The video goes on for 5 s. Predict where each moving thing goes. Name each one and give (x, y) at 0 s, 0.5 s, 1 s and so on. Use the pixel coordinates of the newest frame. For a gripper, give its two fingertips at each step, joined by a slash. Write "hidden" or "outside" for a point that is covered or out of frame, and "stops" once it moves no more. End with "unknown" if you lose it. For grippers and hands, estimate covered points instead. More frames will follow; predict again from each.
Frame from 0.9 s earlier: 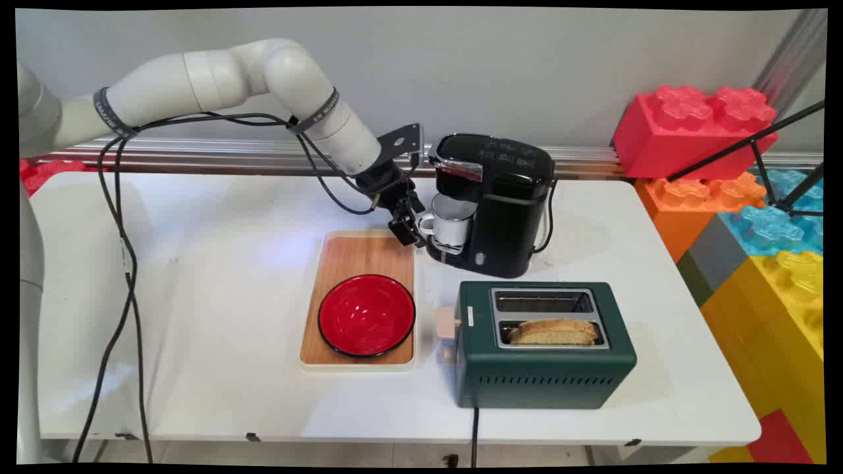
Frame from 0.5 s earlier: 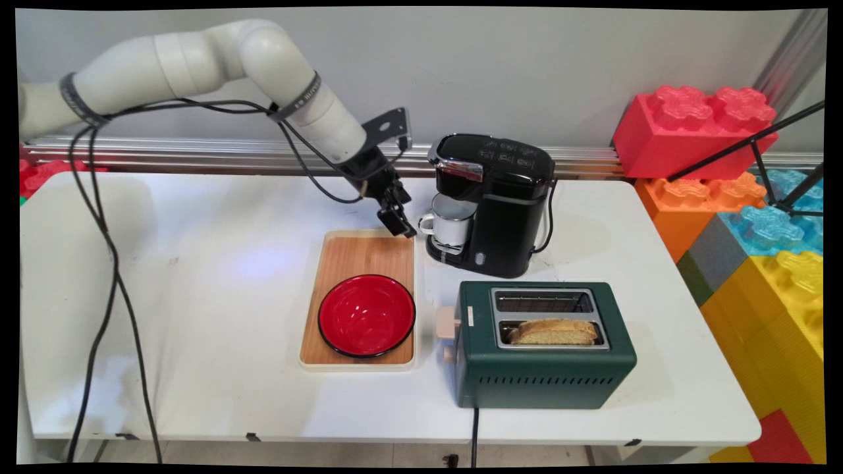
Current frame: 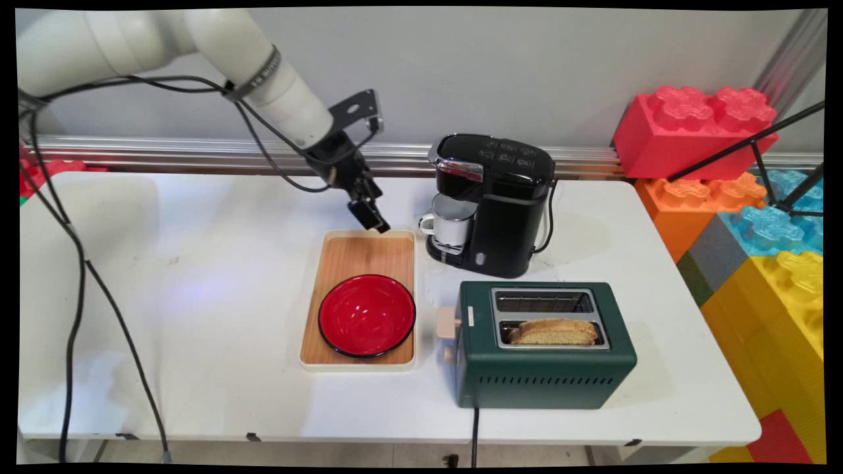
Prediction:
black robot gripper: (385, 229)/(378, 194) (366, 234)/(361, 196) (360, 252)/(356, 208) (367, 274)/(366, 224) (376, 286)/(376, 246) (387, 292)/(389, 271) (404, 300)/(406, 294) (423, 308)/(426, 303) (434, 314)/(436, 309) (440, 320)/(442, 314) (443, 325)/(445, 320)

